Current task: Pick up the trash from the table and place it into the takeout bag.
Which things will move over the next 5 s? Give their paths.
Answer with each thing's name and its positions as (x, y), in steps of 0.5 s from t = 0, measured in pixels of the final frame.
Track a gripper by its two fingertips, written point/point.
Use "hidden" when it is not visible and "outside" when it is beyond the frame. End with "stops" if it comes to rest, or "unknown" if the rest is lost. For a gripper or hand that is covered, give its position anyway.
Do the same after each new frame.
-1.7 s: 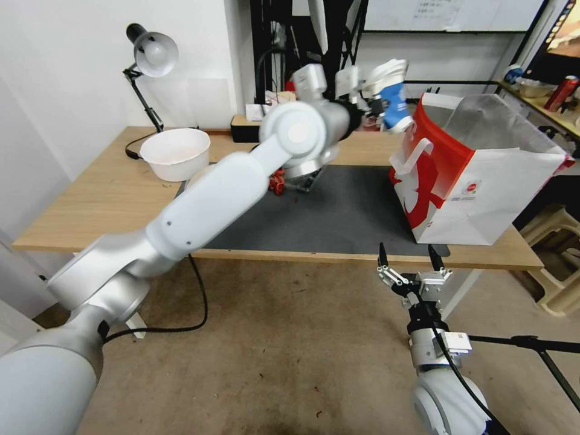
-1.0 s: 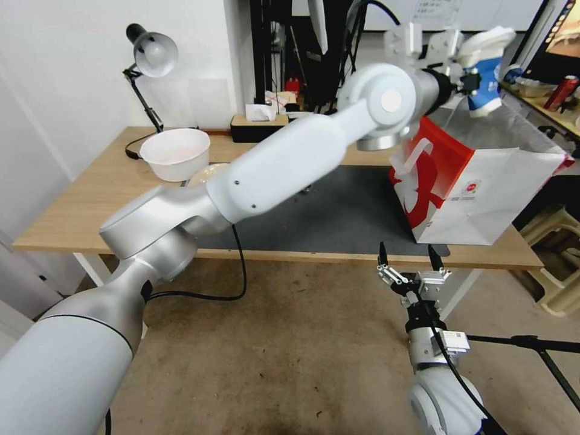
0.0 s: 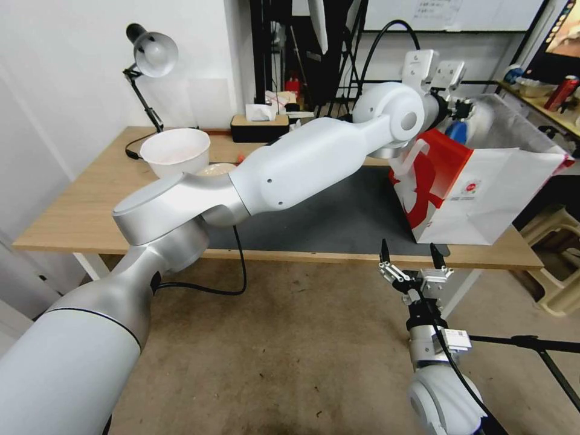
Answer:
robot's left gripper: (457, 106)/(475, 107) (446, 84)/(498, 82) (363, 82)/(409, 79) (301, 96)/(340, 98) (237, 127)/(274, 130) (192, 154)/(232, 158) (168, 195)/(209, 197) (166, 227)/(207, 228) (175, 239)/(215, 241) (180, 219)/(219, 229) (182, 192)/(216, 213)
robot's right gripper: (429, 244)/(384, 241) (431, 243)/(386, 239) (433, 244)/(387, 241) (429, 246)/(383, 243) (421, 248)/(376, 246) (419, 249)/(374, 248) (419, 250)/(373, 249) (417, 252)/(372, 251) (418, 253)/(373, 252) (417, 253)/(372, 252) (413, 253)/(369, 252)

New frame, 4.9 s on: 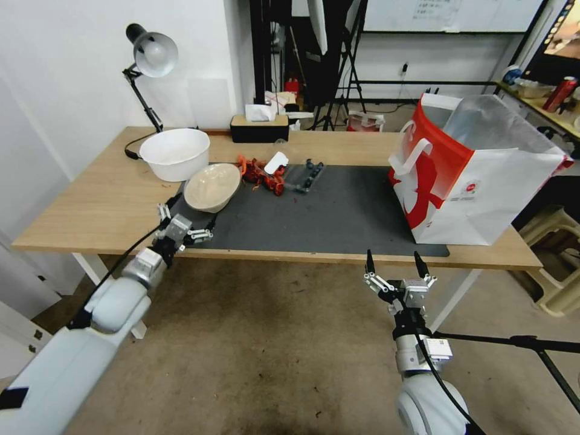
beige disposable bowl: (213, 188) (213, 188) (213, 188) (212, 187) (208, 185) (217, 176) (259, 147) (314, 107) (403, 71) (464, 71) (506, 93)
robot's left gripper: (182, 197)/(217, 217) (180, 191)/(211, 213) (182, 189)/(209, 213) (194, 190)/(215, 211) (206, 198)/(212, 205) (218, 196)/(218, 197) (261, 162)/(261, 162) (313, 112)/(313, 112) (390, 80)/(390, 80) (454, 77)/(454, 77) (497, 101)/(497, 102)
robot's right gripper: (414, 253)/(369, 252) (413, 252)/(368, 251) (406, 251)/(362, 251) (406, 251)/(362, 251) (405, 252)/(362, 251) (406, 253)/(362, 252) (411, 253)/(367, 251) (417, 253)/(373, 252) (426, 252)/(381, 249) stops

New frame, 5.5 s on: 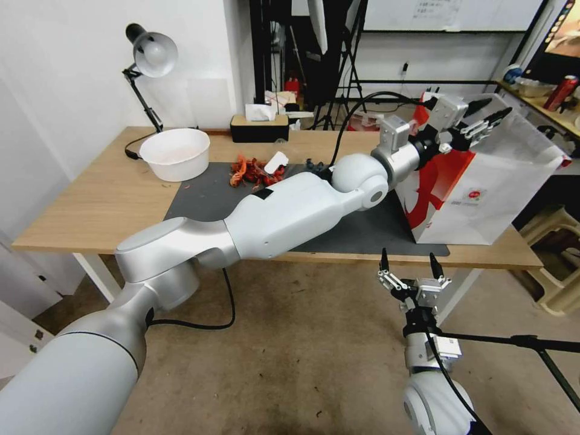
robot's left gripper: (491, 103)/(509, 111) (416, 84)/(455, 99) (344, 93)/(383, 103) (268, 111)/(303, 115) (224, 135)/(258, 138) (194, 155)/(228, 159) (176, 178)/(212, 182) (166, 204)/(204, 209) (153, 225)/(193, 229) (154, 242)/(193, 245) (156, 245)/(195, 248)
robot's right gripper: (429, 254)/(384, 250) (431, 253)/(386, 248) (429, 251)/(384, 248) (424, 251)/(379, 248) (414, 250)/(370, 248) (410, 251)/(366, 250) (412, 252)/(368, 251) (413, 252)/(369, 251) (410, 251)/(366, 250) stops

